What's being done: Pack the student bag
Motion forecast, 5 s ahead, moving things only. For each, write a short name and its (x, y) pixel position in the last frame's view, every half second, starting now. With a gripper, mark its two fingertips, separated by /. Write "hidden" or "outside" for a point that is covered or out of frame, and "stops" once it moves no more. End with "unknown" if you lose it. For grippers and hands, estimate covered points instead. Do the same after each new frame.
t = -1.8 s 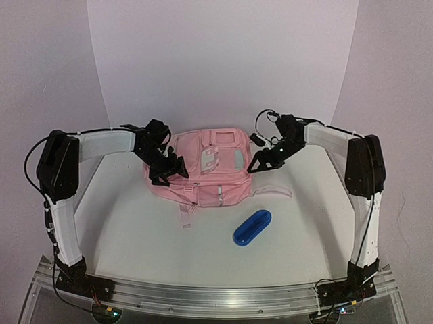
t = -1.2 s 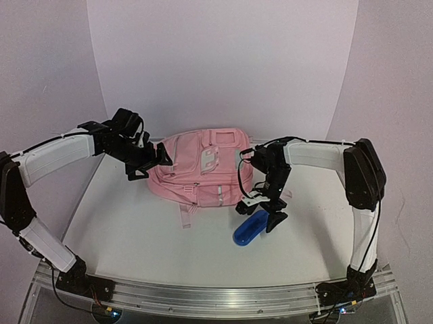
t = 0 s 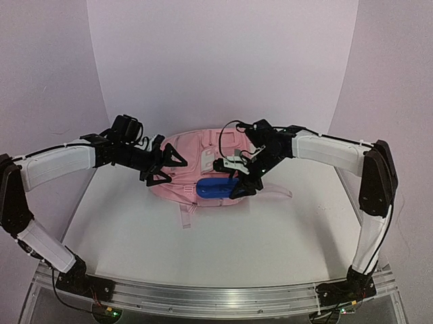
blue oblong case: (221, 188) (201, 178) (184, 176) (166, 177) (156, 179) (145, 181) (139, 182) stops
left gripper: (171, 180)/(187, 164) (174, 182)/(187, 167) (168, 182)/(179, 171) (155, 185)/(166, 175) (146, 187)/(157, 177) (136, 189)/(148, 178) (130, 190)/(142, 180) stops
right gripper: (231, 198)/(229, 179) (218, 191)/(221, 170) (213, 192)/(218, 169) (207, 188)/(212, 168) (204, 189)/(208, 174) (201, 189)/(204, 180) (198, 191)/(200, 185) (197, 192)/(198, 188) (199, 190)/(200, 187) (202, 187)/(203, 184) (209, 180)/(210, 178)

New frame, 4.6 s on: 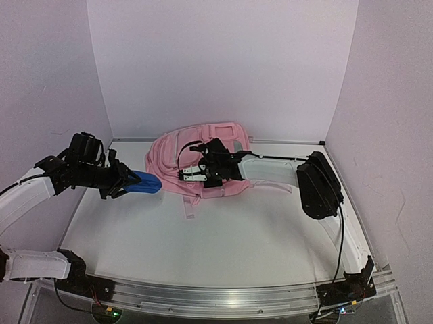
pink backpack: (201, 161) (204, 163) (212, 173) (212, 172) (213, 174) (213, 175) (214, 177) (215, 178) (215, 179) (214, 180) (211, 181)
blue oblong case: (139, 182) (141, 180) (142, 179) (143, 178) (153, 176) (172, 180) (186, 185) (192, 189) (198, 192) (198, 194) (195, 197)
left gripper: (130, 191)/(142, 180) (132, 189)/(145, 179) (133, 188)/(146, 178) (134, 188)/(146, 177) (140, 185)/(153, 176) (160, 188)/(170, 181) (175, 191)/(185, 186) (182, 196)/(191, 191) (189, 199)/(198, 195) (189, 196)/(197, 191) (185, 189)/(190, 184)
right gripper: (202, 186)/(203, 184) (211, 179)/(212, 176) (221, 188)/(221, 185) (219, 189)/(220, 187) (213, 175)/(214, 173) (209, 170)/(210, 168) (208, 170)/(209, 168) (208, 171)/(209, 169) (208, 170)/(209, 168) (205, 171)/(207, 169) (202, 172)/(203, 170)

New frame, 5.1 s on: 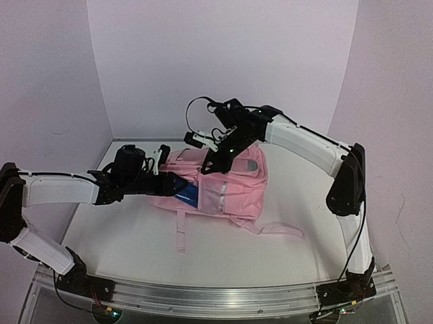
blue oblong case: (194, 197) (194, 198) (189, 199) (192, 200) (198, 198) (200, 199) (200, 200) (199, 199) (208, 192) (205, 194) (205, 196)
left gripper: (183, 188)/(189, 182) (181, 190)/(187, 185) (171, 201)/(177, 196) (178, 211)/(184, 206) (185, 197)/(190, 193) (191, 191)/(195, 187) (164, 190)/(167, 186) (168, 208)/(172, 205) (188, 198)/(191, 194) (183, 208)/(187, 204) (183, 199)/(186, 194)

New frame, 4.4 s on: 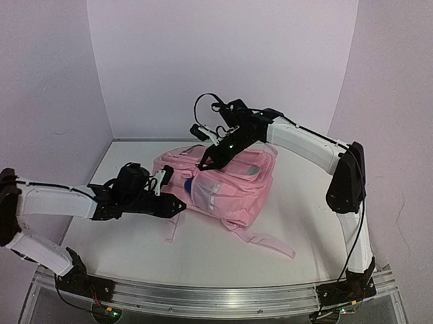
pink backpack: (216, 184) (216, 185) (215, 186) (215, 186) (215, 186) (215, 186) (216, 187) (216, 188) (219, 190) (235, 195) (243, 196)
blue oblong case: (205, 194) (205, 196) (204, 198) (205, 198) (205, 198) (205, 199) (208, 201) (212, 203) (222, 207) (266, 219) (285, 212)
left gripper: (183, 209)/(187, 205) (183, 200)/(186, 196) (183, 190)/(185, 186) (191, 192)/(193, 188) (195, 191)/(198, 187) (194, 188)/(198, 184) (197, 192)/(200, 188) (199, 196)/(203, 192) (198, 195)/(203, 191) (176, 153)/(195, 147) (194, 178)/(211, 174)
right gripper: (198, 169)/(200, 167) (197, 171)/(199, 169) (196, 173)/(198, 171) (196, 173)/(198, 171) (196, 174)/(198, 172) (196, 174)/(198, 172) (198, 177)/(199, 175) (200, 180)/(201, 178) (209, 185)/(210, 183) (250, 205)/(251, 202) (292, 209)/(293, 206)

